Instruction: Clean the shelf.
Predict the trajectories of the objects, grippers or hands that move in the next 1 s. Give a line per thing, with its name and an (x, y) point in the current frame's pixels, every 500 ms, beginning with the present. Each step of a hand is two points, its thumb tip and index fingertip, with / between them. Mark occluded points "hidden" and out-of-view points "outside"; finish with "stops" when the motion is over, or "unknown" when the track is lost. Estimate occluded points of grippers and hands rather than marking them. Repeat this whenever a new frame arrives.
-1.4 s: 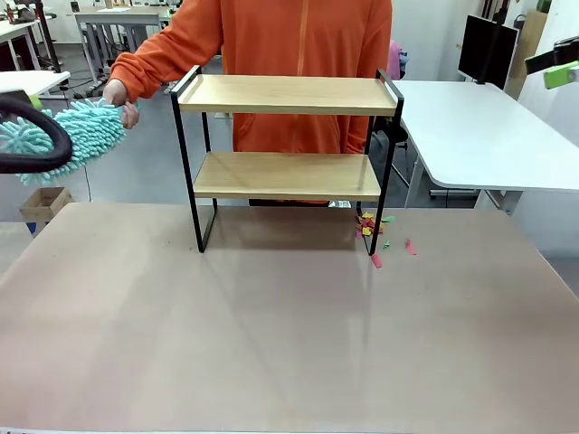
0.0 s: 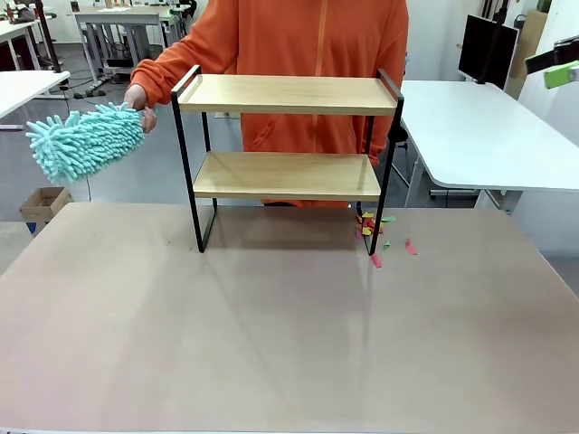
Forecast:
turquoise microfiber duster: (88, 141) (84, 168) hidden
person's hand: (128, 108)/(142, 121) (113, 130)/(117, 138) outside

